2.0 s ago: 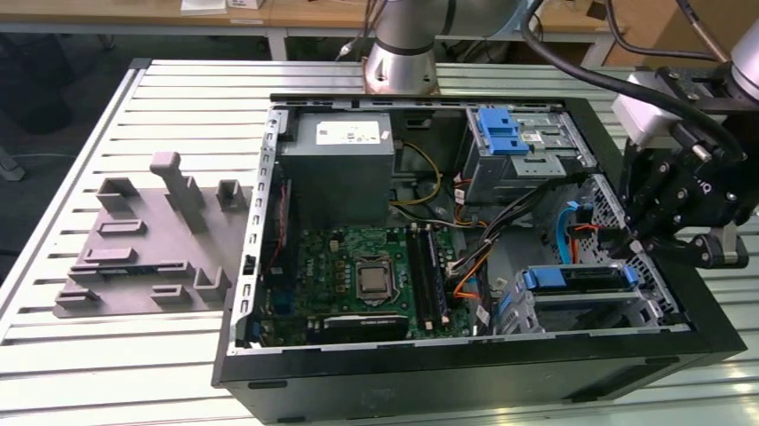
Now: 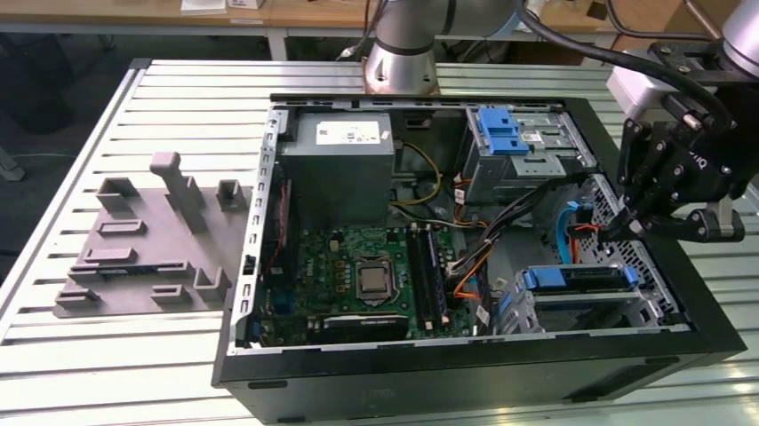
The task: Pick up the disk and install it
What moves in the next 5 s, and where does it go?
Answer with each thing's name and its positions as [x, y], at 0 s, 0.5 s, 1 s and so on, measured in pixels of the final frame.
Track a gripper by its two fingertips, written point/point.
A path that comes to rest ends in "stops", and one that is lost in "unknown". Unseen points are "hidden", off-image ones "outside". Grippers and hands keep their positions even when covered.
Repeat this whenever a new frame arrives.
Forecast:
gripper: [619, 234]/[619, 234] [619, 234]/[619, 235] [617, 231]/[622, 239] [611, 223]/[618, 235] [607, 219]/[617, 236] [603, 219]/[613, 236] [599, 220]/[609, 237] [600, 224]/[606, 234] [602, 227]/[605, 232] [602, 231]/[605, 236] [602, 240]/[605, 245]

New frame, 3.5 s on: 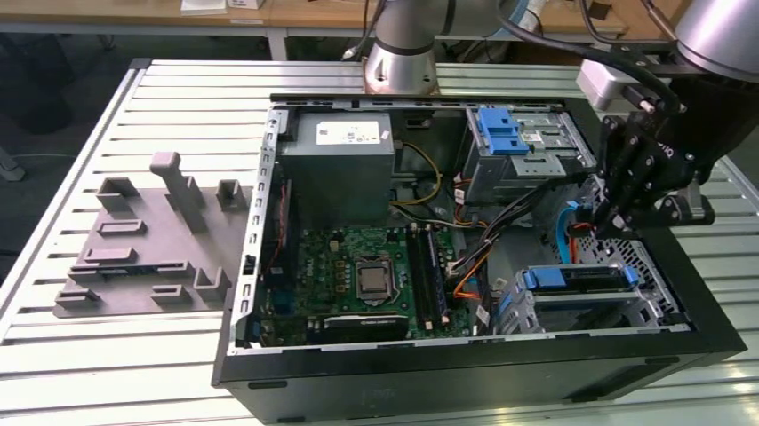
gripper: [600, 224]/[606, 234] [602, 227]/[605, 232] [602, 231]/[605, 236] [602, 240]/[605, 245] [605, 254]/[608, 259] [604, 255]/[607, 261] [601, 256]/[604, 262] stops

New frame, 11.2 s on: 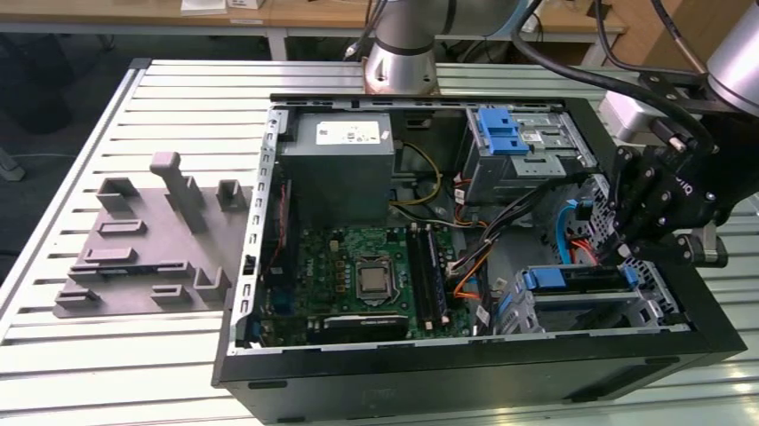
gripper: [608, 258]/[608, 259] [608, 258]/[609, 259] [609, 258]/[609, 259] [611, 258]/[611, 258] [612, 253]/[612, 253] [596, 254]/[596, 254] [594, 248]/[595, 249] [599, 238]/[600, 238] [596, 233]/[596, 233] [592, 227]/[592, 228] [587, 217]/[587, 217]

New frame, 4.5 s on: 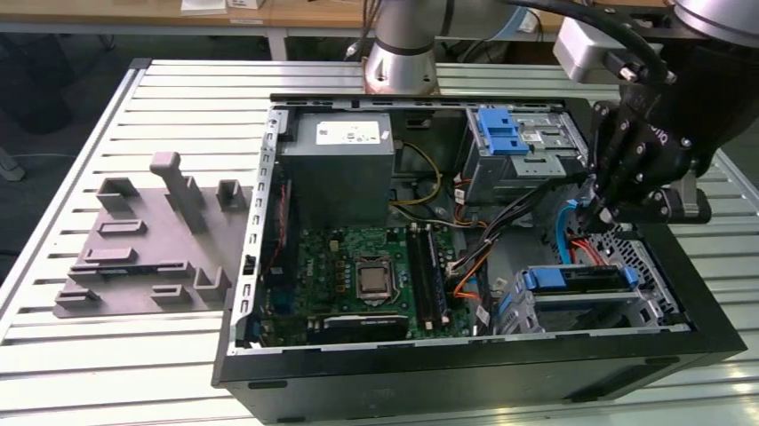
gripper: [592, 227]/[592, 228] [587, 217]/[587, 217] [585, 206]/[585, 206] [584, 202]/[584, 202] [580, 200]/[581, 201] [576, 197]/[580, 204] [574, 194]/[579, 206] [573, 199]/[579, 211] [574, 205]/[580, 216] [575, 208]/[580, 220] [574, 212]/[579, 223]

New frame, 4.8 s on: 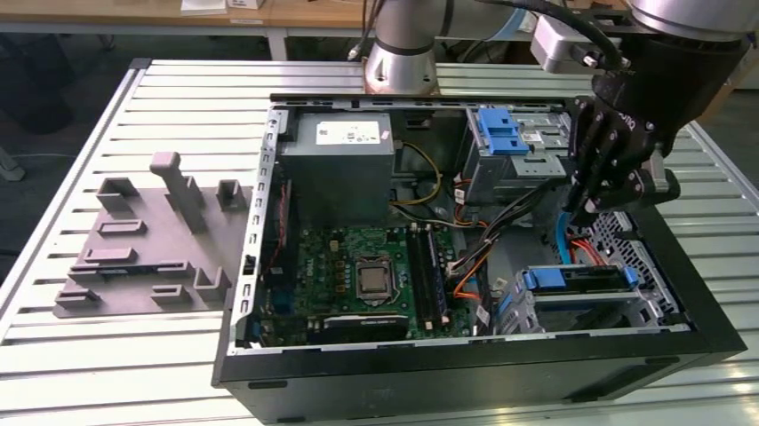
gripper: [574, 210]/[580, 222] [574, 215]/[578, 223] [574, 217]/[576, 222] [571, 215]/[573, 219] [575, 224]/[578, 229] [575, 231]/[577, 236] [573, 239]/[576, 244] [575, 245]/[577, 250] [576, 249]/[578, 254] [576, 255]/[579, 261] [577, 260]/[580, 265]

